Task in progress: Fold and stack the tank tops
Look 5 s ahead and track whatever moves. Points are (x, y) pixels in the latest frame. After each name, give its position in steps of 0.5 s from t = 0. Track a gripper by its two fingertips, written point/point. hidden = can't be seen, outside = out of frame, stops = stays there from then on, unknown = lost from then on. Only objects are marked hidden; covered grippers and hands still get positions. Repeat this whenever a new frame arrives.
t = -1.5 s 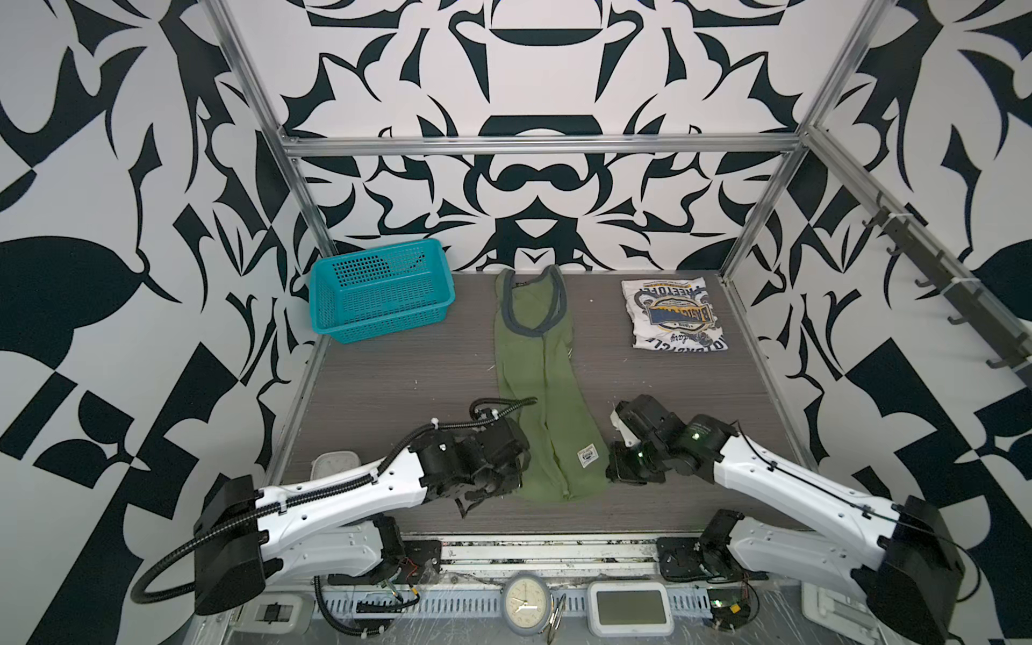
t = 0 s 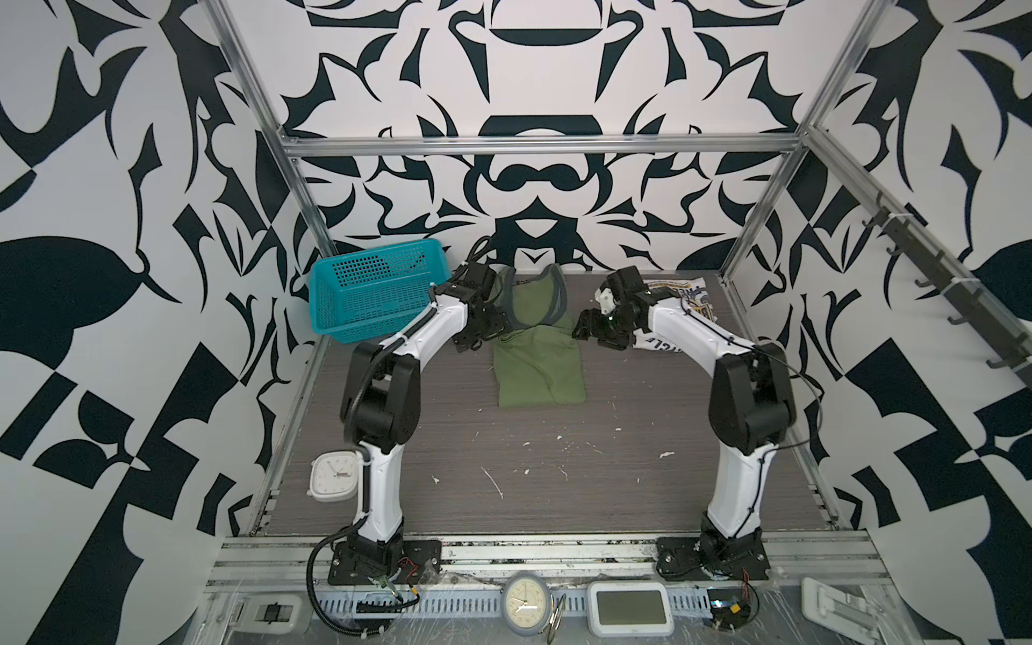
green tank top: (537, 342) (537, 342) (537, 342) (538, 341) (543, 349) (551, 354) (555, 336) (548, 318) stops
robot's left gripper: (473, 344)/(506, 331) (484, 407)/(508, 395) (497, 405)/(512, 396) (501, 398)/(502, 397) (493, 401)/(494, 401) (501, 406)/(502, 406) (515, 328)/(516, 328) (517, 280)/(517, 279) (510, 280)/(527, 267) (493, 313)/(513, 302) (502, 324)/(517, 316)
robot's right gripper: (572, 336)/(596, 343) (584, 397)/(601, 405) (574, 398)/(582, 402) (586, 392)/(586, 392) (589, 402)/(589, 402) (596, 422)/(596, 422) (598, 348)/(598, 348) (595, 295)/(595, 295) (586, 282)/(598, 290) (587, 298)/(596, 304) (573, 321)/(583, 328)

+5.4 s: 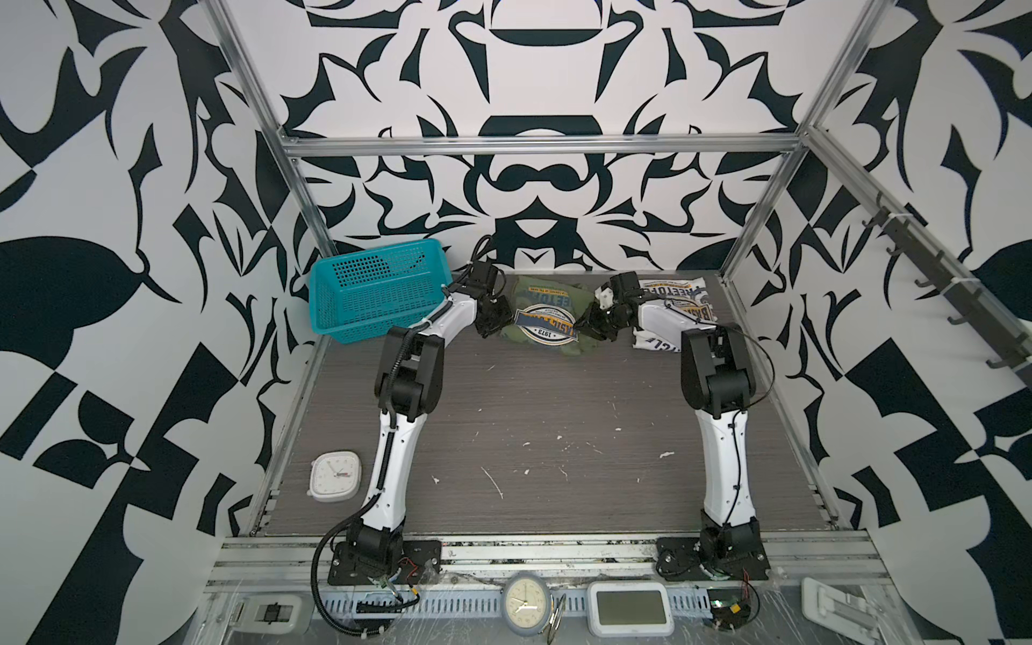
green tank top: (548, 318) (548, 318) (548, 317) (549, 315) (551, 315) (553, 316) (549, 318) (546, 318) (546, 318) (567, 312) (607, 296)
robot's left gripper: (505, 326)/(515, 320) (505, 328)/(513, 324) (506, 328)/(513, 323) (509, 327)/(510, 326) (507, 328)/(509, 327) (508, 329)/(512, 327) (505, 341)/(517, 335) (496, 327)/(519, 315) (507, 321)/(523, 312) (539, 324)/(541, 322) (582, 290)/(584, 289)
robot's right gripper: (573, 326)/(580, 330) (582, 323)/(588, 328) (576, 326)/(581, 332) (576, 332)/(576, 332) (595, 316)/(595, 317) (599, 327)/(606, 333) (588, 317)/(602, 324) (579, 333)/(601, 340) (573, 326)/(591, 332) (579, 325)/(580, 325) (634, 278)/(635, 278)

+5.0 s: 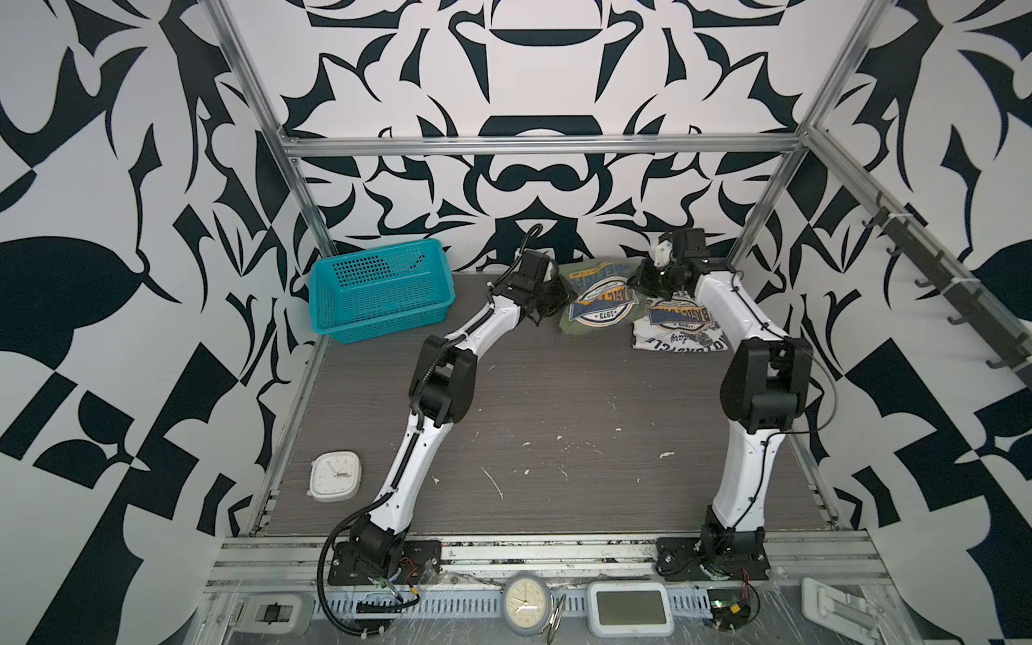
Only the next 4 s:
green tank top: (603, 297) (660, 284) (670, 313) stops
robot's left gripper: (578, 296)/(580, 294) (635, 281)/(638, 280) (616, 316)/(638, 307) (574, 301)/(604, 288) (524, 329)/(556, 316) (508, 337)/(542, 325) (460, 333)/(498, 322) (371, 373)/(412, 362) (356, 378)/(395, 366)
robot's right gripper: (629, 281)/(630, 282) (690, 273)/(692, 274) (700, 315)/(702, 316) (701, 305)/(727, 315) (658, 294)/(686, 299) (661, 292)/(688, 297) (675, 279)/(707, 287) (655, 373)/(696, 375) (644, 379)/(682, 377)

